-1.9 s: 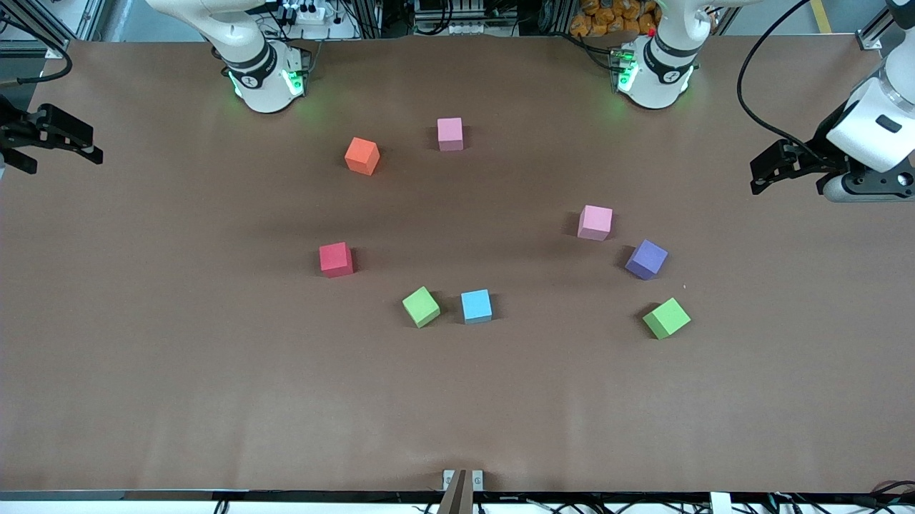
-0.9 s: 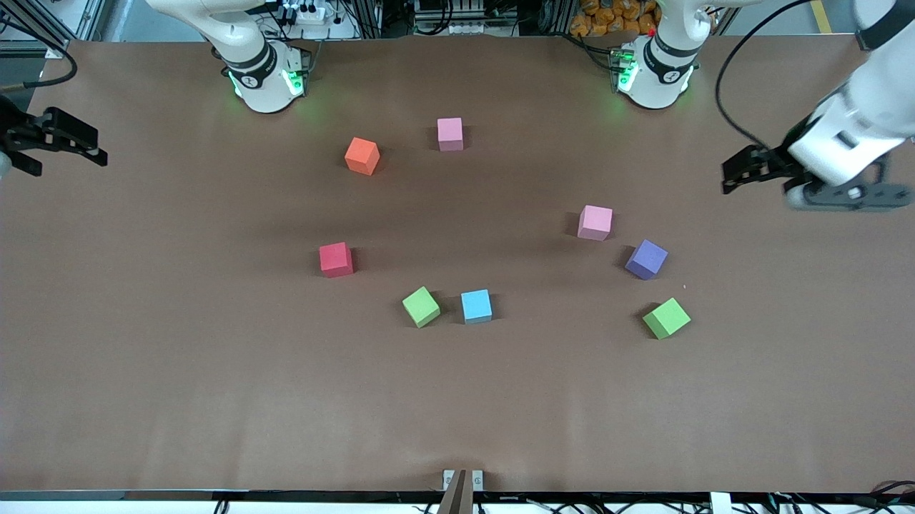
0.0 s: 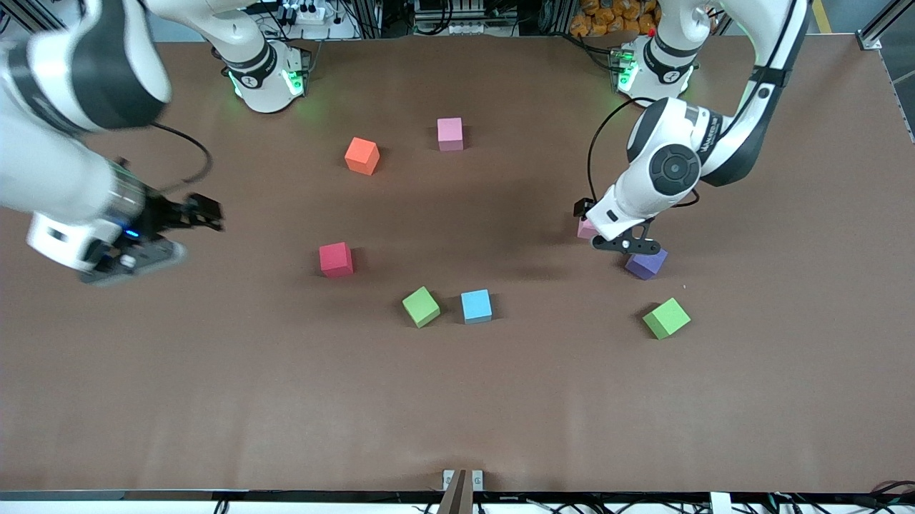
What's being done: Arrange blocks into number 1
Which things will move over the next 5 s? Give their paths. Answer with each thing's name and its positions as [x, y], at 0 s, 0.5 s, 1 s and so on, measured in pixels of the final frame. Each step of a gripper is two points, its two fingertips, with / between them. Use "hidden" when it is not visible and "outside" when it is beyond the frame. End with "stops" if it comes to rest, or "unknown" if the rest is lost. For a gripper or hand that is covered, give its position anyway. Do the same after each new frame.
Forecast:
robot's left gripper: [584, 218]/[624, 222] [584, 219]/[623, 224] [579, 223]/[616, 227] [578, 226]/[604, 228] [538, 216]/[562, 219] [471, 192]/[495, 195] [447, 187]/[470, 189] [441, 184]/[464, 183] [436, 171]/[459, 171] stops
robot's right gripper: [167, 242]/[217, 226] [262, 282]/[305, 263] [292, 284]/[331, 265] [303, 278]/[340, 261] [305, 275]/[341, 259] [308, 275]/[343, 259] [318, 270]/[352, 256] [317, 269]/[351, 256] [315, 267]/[349, 254] [321, 266]/[344, 258] [335, 260]/[358, 253]

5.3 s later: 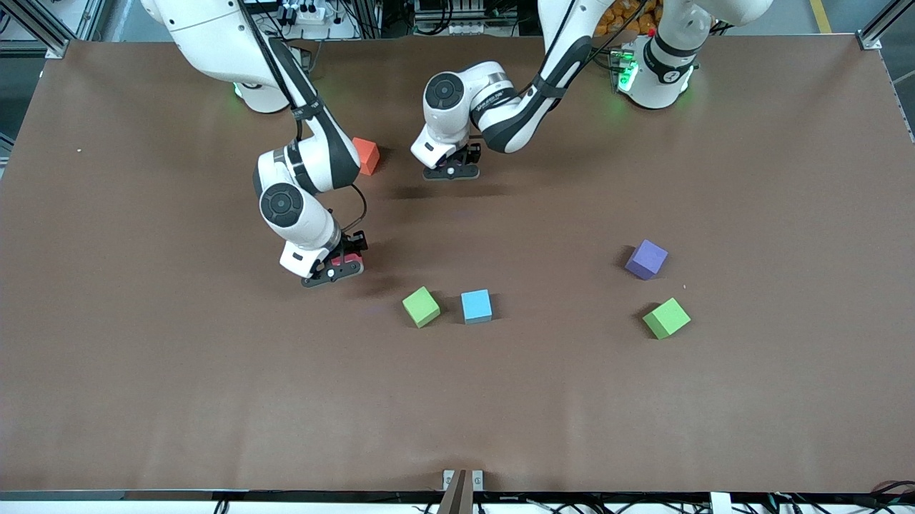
red block: [346, 256] [357, 250] [367, 245] [407, 215] [441, 185] [447, 180] stops
purple block: [646, 260] [646, 260] [646, 260] [646, 260] [646, 260] [646, 260] [646, 260] [643, 260] [635, 259] [627, 258] [589, 251]
robot's left gripper: [439, 166]/[462, 165] [423, 163]/[457, 159] [439, 174]/[477, 168] [548, 237]/[591, 234] [653, 275]/[694, 265] [657, 273]/[689, 251] [648, 281]/[674, 255] [644, 277]/[669, 252] [641, 275]/[665, 250] [615, 265]/[634, 250] [577, 256]/[600, 245]
robot's right gripper: [334, 261]/[357, 254] [334, 261]/[357, 254] [343, 257]/[366, 250] [400, 219]/[424, 216] [424, 190]/[447, 189] [430, 182]/[452, 182] [432, 177]/[461, 178] [434, 197]/[470, 198] [397, 260]/[435, 252] [401, 295]/[437, 279] [397, 308]/[430, 290]

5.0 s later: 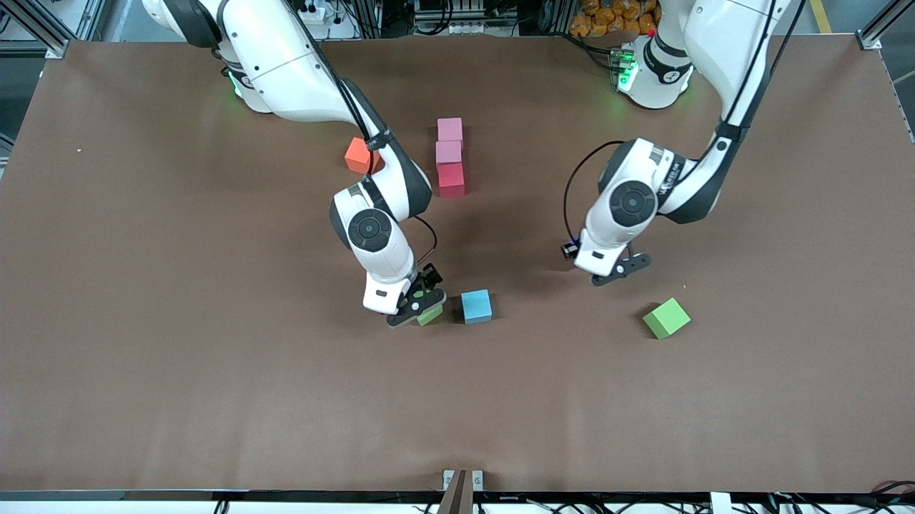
purple block: [585, 250] hidden hidden hidden [456, 208] stops
green block: [423, 306] [422, 308] [396, 333] [342, 355] [313, 365] [301, 368] [306, 364] [321, 346] [336, 336] [357, 323] [409, 286]
robot's left gripper: [574, 255]/[597, 245] [534, 241]/[558, 234] [512, 232]/[536, 226] [460, 215]/[485, 213] [449, 210]/[472, 209] [445, 203]/[468, 203] [444, 202]/[467, 201] [440, 204]/[464, 203] [435, 204]/[468, 203] [448, 231]/[487, 225] [563, 272]/[606, 268]
robot's right gripper: [397, 309]/[430, 291] [398, 316]/[430, 298] [384, 330]/[407, 321] [326, 353]/[351, 352] [301, 360]/[326, 360] [289, 362]/[314, 363] [293, 358]/[318, 359] [312, 339]/[336, 339] [326, 330]/[351, 328] [339, 322]/[363, 320] [401, 279]/[425, 277]

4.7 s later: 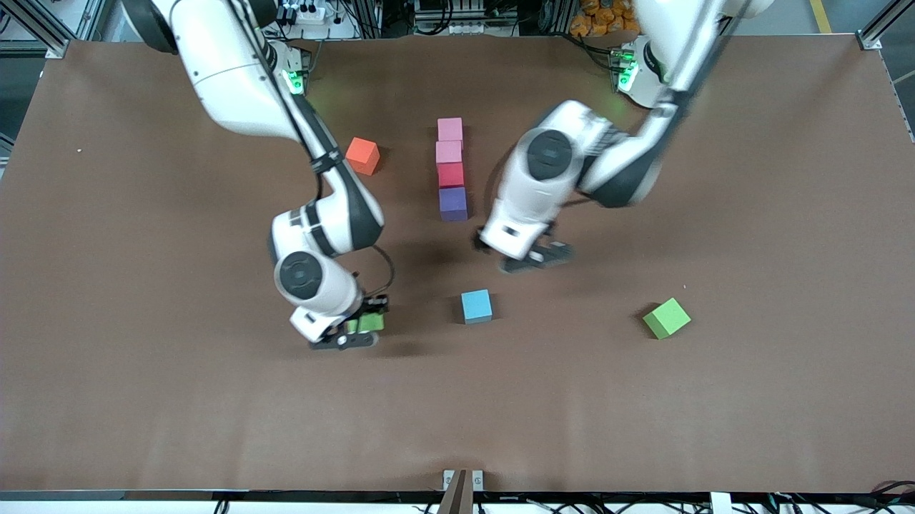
green block: [365, 318] [430, 270] [443, 246] [456, 223] stops
green block: [666, 318] [666, 318] [666, 318] [666, 318] [666, 318] hidden hidden hidden hidden hidden [605, 328]
robot's left gripper: [486, 250]/[527, 240] [598, 280]/[641, 283] [636, 287]/[675, 307] [658, 305]/[694, 330] [652, 308]/[686, 333] [650, 309]/[675, 329] [647, 312]/[667, 328] [614, 308]/[637, 324] [595, 304]/[618, 319] [599, 304]/[630, 321] [646, 280]/[692, 303]
robot's right gripper: [354, 312]/[379, 310] [420, 262]/[444, 261] [440, 231]/[463, 229] [446, 220]/[468, 219] [444, 220]/[467, 219] [440, 224]/[463, 224] [435, 221]/[471, 222] [389, 240]/[429, 241] [267, 284]/[309, 282] [213, 293]/[255, 287] [171, 286]/[212, 276]

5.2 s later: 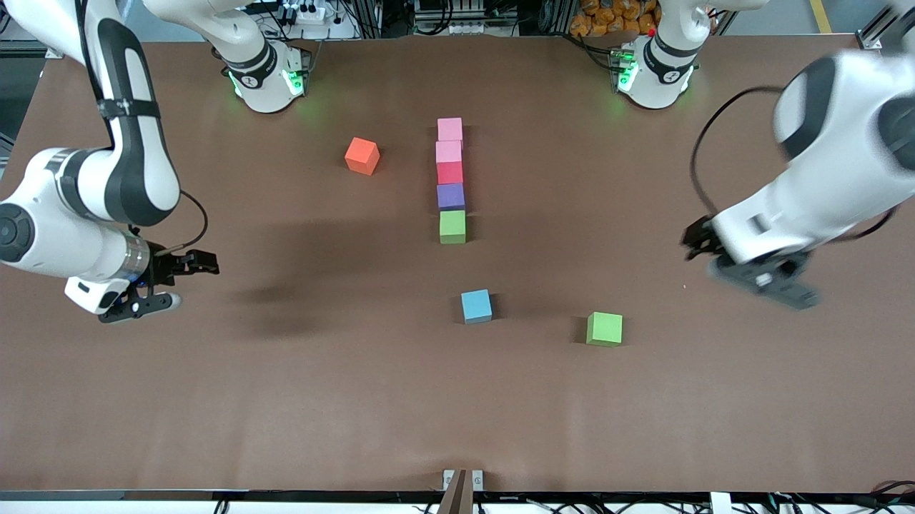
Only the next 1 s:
robot's left gripper: [693, 256]/[748, 277] [768, 211]/[832, 220] [780, 200]/[844, 201]
robot's right gripper: [174, 279]/[216, 269] [157, 253]/[202, 238] [64, 217]/[122, 207]

